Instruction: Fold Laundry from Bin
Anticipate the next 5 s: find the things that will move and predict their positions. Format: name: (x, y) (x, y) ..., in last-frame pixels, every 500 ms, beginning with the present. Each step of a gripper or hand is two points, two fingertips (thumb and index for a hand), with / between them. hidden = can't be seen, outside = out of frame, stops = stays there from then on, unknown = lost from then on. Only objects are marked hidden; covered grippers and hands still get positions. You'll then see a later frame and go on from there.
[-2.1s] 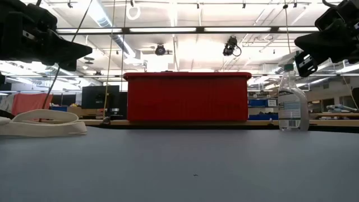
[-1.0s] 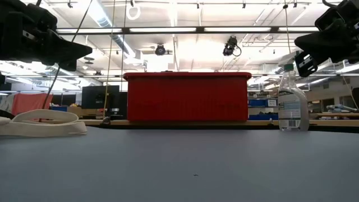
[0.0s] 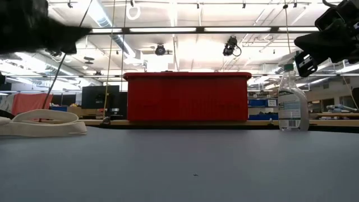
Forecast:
blue denim garment: hidden hidden hidden hidden hidden hidden hidden hidden hidden (187, 66) (190, 53)
human hand on the left: outside outside outside outside outside (114, 20)/(159, 7) outside (111, 52)/(172, 35) outside outside outside
robot's left gripper: (91, 25)/(90, 25) (114, 34)/(114, 34) (166, 53)/(166, 53) (172, 60)/(175, 57) (179, 85)/(184, 81) (181, 90)/(183, 90) (175, 87)/(180, 85) (181, 93)/(187, 90) (178, 105)/(178, 105) (180, 26)/(180, 26) (187, 29)/(187, 29)
robot's right gripper: (297, 38)/(295, 40) (318, 4)/(317, 6) (278, 34)/(278, 35) (254, 40)/(254, 41) (238, 15)/(239, 17) (223, 47)/(223, 48) (219, 43)/(220, 47) (221, 47)/(225, 62) (227, 53)/(229, 63) (228, 55)/(228, 55) (226, 44)/(226, 44)

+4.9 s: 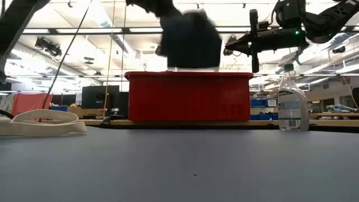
blue denim garment: (191, 41) (186, 103) (196, 91) (197, 123) (197, 123) (197, 123) (195, 124) (197, 121) (197, 115) (205, 100) (214, 102)
robot's left gripper: (185, 18)/(185, 18) (185, 74)/(185, 74) (190, 64)/(192, 60) (174, 80)/(181, 71) (151, 99)/(159, 89) (155, 101)/(163, 90) (166, 122)/(175, 114) (169, 111)/(172, 107) (172, 95)/(172, 95) (166, 21)/(166, 20) (163, 50)/(161, 39)
robot's right gripper: (226, 45)/(227, 45) (226, 58)/(226, 58) (225, 55)/(226, 61) (229, 76)/(233, 88) (200, 103)/(207, 113) (208, 105)/(218, 112) (196, 115)/(205, 124) (200, 102)/(201, 104) (210, 95)/(211, 96) (218, 34)/(219, 35) (296, 50)/(295, 75)

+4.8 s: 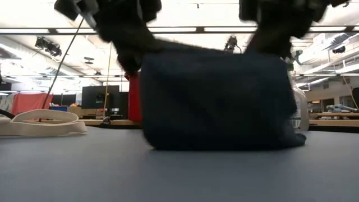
blue denim garment: (218, 99) (209, 107) (211, 117) (233, 122) (248, 123) (248, 123) (250, 121) (252, 122) (264, 125) (276, 128) (283, 130)
robot's left gripper: (158, 53)/(157, 49) (153, 44)/(146, 28) (177, 55)/(177, 49) (189, 61)/(189, 55) (187, 63)/(188, 56) (210, 94)/(213, 83) (227, 98)/(232, 84) outside (243, 44)/(243, 42) (218, 68)/(218, 67) (217, 75)/(217, 73)
robot's right gripper: (248, 55)/(248, 62) (282, 18)/(287, 45) (262, 109)/(274, 115) (241, 131)/(248, 133) (246, 88)/(254, 96) (270, 87)/(280, 94) (264, 93)/(272, 101) (353, 64)/(352, 78) (245, 101)/(251, 107) (357, 59)/(358, 70) (315, 75)/(324, 85)

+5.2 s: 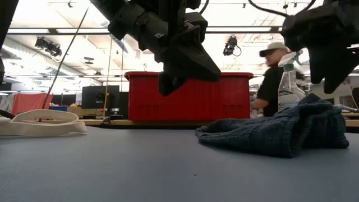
blue denim garment: (283, 130) (285, 127) (300, 118) (302, 128) (303, 132) (303, 132) (303, 132) (303, 132) (295, 130) (259, 118) (217, 81)
robot's left gripper: (216, 77)/(218, 72) (190, 81)/(193, 69) (199, 76)/(203, 64) (207, 78)/(212, 67) (193, 124)/(209, 111) (204, 138)/(224, 122) (206, 146)/(219, 137) (210, 144)/(215, 141) (215, 140)/(216, 139) (215, 97)/(215, 96) (196, 21)/(196, 20)
robot's right gripper: (318, 81)/(334, 92) (305, 106)/(312, 112) (294, 62)/(294, 69) (305, 26)/(306, 70) (266, 65)/(278, 84) (286, 59)/(297, 77) (296, 93)/(309, 103) (279, 130)/(296, 143) (275, 141)/(277, 142) (250, 99)/(250, 99) (231, 34)/(231, 34)

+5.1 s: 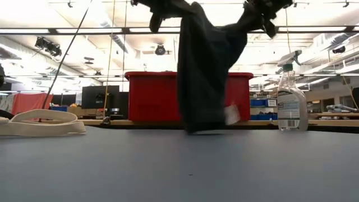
blue denim garment: (208, 70) (246, 99) (238, 115) (223, 125) (217, 125) (311, 130) hidden hidden hidden hidden hidden
robot's left gripper: (196, 12)/(196, 12) (203, 81)/(203, 80) (203, 71)/(203, 70) (187, 116)/(190, 115) (172, 100)/(178, 95) (170, 72)/(175, 67) (171, 69)/(177, 63) (175, 46)/(179, 42) (169, 65)/(173, 63) (162, 82)/(166, 78) (151, 83)/(155, 80)
robot's right gripper: (233, 33)/(233, 34) (301, 77)/(301, 77) (251, 92)/(251, 92) (251, 105)/(260, 112) (202, 92)/(210, 101) (275, 130)/(280, 134) outside (290, 52)/(303, 66) (220, 43)/(227, 50) (215, 53)/(221, 57) (202, 81)/(207, 84)

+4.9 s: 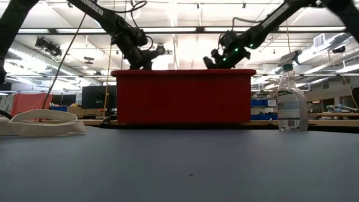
grey corduroy garment: hidden hidden hidden (224, 64) (259, 90) (270, 107) (269, 111) (269, 111) (269, 111) (269, 111) (265, 108)
robot's left gripper: (151, 84)/(155, 81) (152, 82)/(156, 79) (148, 64)/(152, 62) (143, 17)/(145, 12) (143, 4)/outside (156, 16)/(159, 5) (159, 46)/(165, 32) (158, 59)/(165, 44) (179, 85)/(187, 69) (185, 93)/(193, 80) (183, 95)/(191, 82)
robot's right gripper: (203, 79)/(208, 81) (198, 95)/(201, 97) (202, 47)/(203, 47) outside (214, 23)/(215, 24) (293, 49)/(303, 72) (268, 42)/(280, 57) (267, 84)/(283, 107) (252, 71)/(270, 107) (249, 94)/(272, 126) (234, 83)/(251, 122)

